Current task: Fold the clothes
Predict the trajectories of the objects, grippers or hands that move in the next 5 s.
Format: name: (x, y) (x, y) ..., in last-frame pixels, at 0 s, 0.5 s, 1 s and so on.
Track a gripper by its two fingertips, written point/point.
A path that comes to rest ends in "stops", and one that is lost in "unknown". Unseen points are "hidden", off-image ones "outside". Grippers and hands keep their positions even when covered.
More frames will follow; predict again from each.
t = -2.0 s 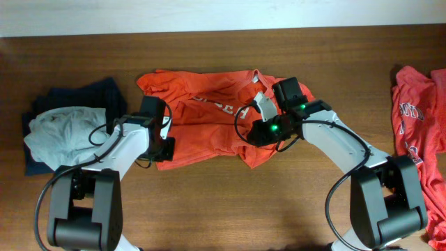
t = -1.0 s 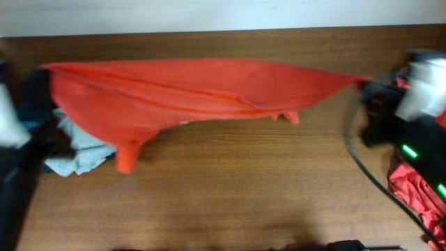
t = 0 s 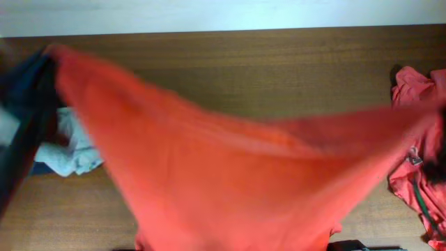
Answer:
orange T-shirt with white logo: (233, 178) (233, 132) (238, 134) (238, 134) (238, 134) (238, 134) (239, 134) (217, 126) (213, 126) (225, 126) (249, 127)
robot's left gripper: (59, 45)/(59, 45) (153, 11)/(153, 11) (139, 43)/(166, 45) (107, 75)/(138, 77) (77, 117)/(115, 112) (150, 146)/(154, 145) (163, 147)/(164, 146) (123, 118)/(123, 118) (116, 109)/(131, 102) (149, 87)/(168, 85) (159, 105)/(179, 105)
robot's right gripper: (434, 93)/(435, 93) (331, 33)/(331, 33) (339, 58)/(365, 64) (352, 76)/(379, 85) (364, 105)/(397, 114) (335, 134)/(336, 134) (330, 135)/(331, 136) (316, 134)/(319, 135) (280, 103)/(283, 103) (307, 106)/(307, 106) (331, 120)/(345, 128)

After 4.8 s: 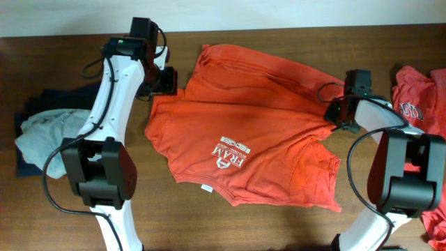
orange T-shirt with white logo: (249, 127) (249, 127) (236, 124) (223, 121) (216, 118) (215, 118) (215, 118) (224, 115) (236, 110) (244, 109) (249, 109)
robot's left gripper: (156, 92)/(176, 91) (173, 127)/(173, 127) (152, 99)/(152, 99) (133, 59)/(152, 59) (190, 88)/(207, 92) (158, 92)/(181, 98) (187, 155)/(206, 159) (181, 170)/(187, 169) (140, 153)/(145, 151) (172, 138)/(183, 139) (170, 108)/(170, 108)
robot's right gripper: (337, 122)/(338, 123) (337, 100)/(353, 110) (332, 103)/(347, 113) (317, 100)/(331, 106) (297, 112)/(317, 114) (306, 113)/(321, 114) (306, 117)/(313, 117) (319, 105)/(320, 105) (340, 104)/(342, 104) (326, 106)/(347, 115) (326, 103)/(347, 112)

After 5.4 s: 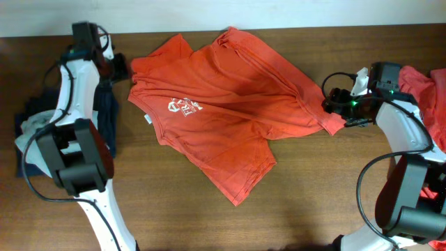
orange T-shirt with white logo: (229, 104) (229, 104) (229, 104) (215, 110) (203, 115) (203, 115) (203, 115) (204, 115) (207, 116) (213, 117) (214, 118)
robot's left gripper: (118, 76)/(132, 71) (196, 128)/(205, 129) (203, 153)/(211, 155) (174, 162)/(178, 159) (138, 162)/(145, 159) (137, 160)/(145, 158) (136, 160)/(143, 157) stops
robot's right gripper: (322, 104)/(343, 113) (310, 105)/(333, 112) (311, 106)/(334, 113) (310, 106)/(334, 113) (277, 127)/(300, 123) (277, 141)/(293, 136) (300, 133)/(309, 133) (273, 144)/(291, 139) (295, 139)/(296, 138) (338, 126)/(343, 127) (296, 73)/(319, 73)

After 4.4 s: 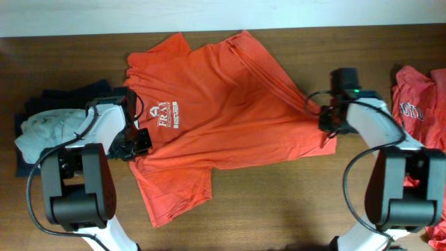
orange T-shirt with white logo: (213, 117) (214, 118) (214, 118) (222, 116) (232, 114) (240, 114) (246, 114) (246, 114) (246, 114) (244, 115) (237, 119)
robot's left gripper: (136, 159)/(143, 157) (136, 158)/(143, 155) (134, 156)/(144, 152) (131, 150)/(143, 147) (131, 149)/(143, 145) (131, 148)/(143, 144) (129, 150)/(142, 147) (116, 140)/(133, 136) (159, 188)/(180, 183) (182, 185)/(183, 185) (132, 191)/(132, 191)
robot's right gripper: (333, 127)/(335, 127) (323, 88)/(341, 92) (266, 78)/(288, 73) (275, 84)/(285, 81) (300, 76)/(303, 76) (323, 76)/(326, 77) (351, 86)/(360, 93) (367, 73)/(385, 86) (345, 131)/(367, 149) (341, 138)/(363, 156) (335, 135)/(357, 152)

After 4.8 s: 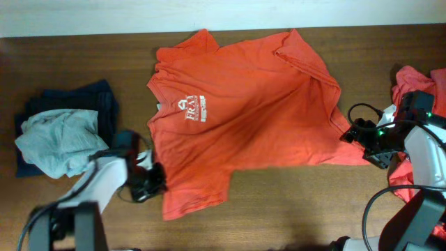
orange T-shirt with white logo: (241, 117) (232, 121) (223, 125) (217, 128) stops
robot's left gripper: (166, 189)/(166, 189) (121, 195)/(121, 195) (121, 196)/(121, 196) (121, 196)/(121, 196) (121, 195)/(121, 195) (121, 195)/(121, 195) (120, 196)/(121, 195) (105, 202)/(132, 180) (104, 160)/(137, 149) (103, 156)/(136, 145) (107, 154)/(141, 145)
robot's right gripper: (341, 138)/(363, 156) (309, 120)/(335, 128) (301, 109)/(320, 111) (293, 109)/(311, 109) (305, 106)/(306, 106) (339, 92)/(345, 93) (288, 82)/(307, 82) (275, 83)/(294, 82) (288, 86)/(288, 86) (338, 52)/(338, 53) (342, 48)/(368, 55)

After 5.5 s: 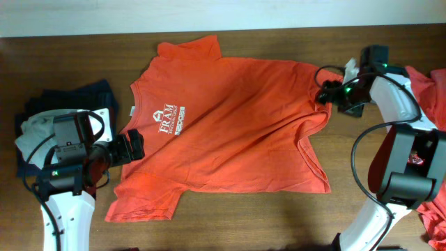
robot's left gripper: (105, 146)/(140, 137) (113, 135)/(146, 130) (113, 135)/(147, 130) (113, 134)/(147, 130) (131, 128)/(162, 127) (154, 129)/(154, 129) (153, 131)/(153, 131) (136, 133)/(136, 133) (132, 134)/(137, 133) stops
robot's right gripper: (314, 102)/(336, 111) (291, 131)/(314, 136) (301, 134)/(315, 137) (320, 137)/(320, 137) (341, 133)/(342, 133) (345, 138)/(347, 138) (342, 138)/(344, 139) (351, 132)/(353, 133) (305, 79)/(322, 83) (310, 85)/(315, 87) (319, 84)/(320, 84)

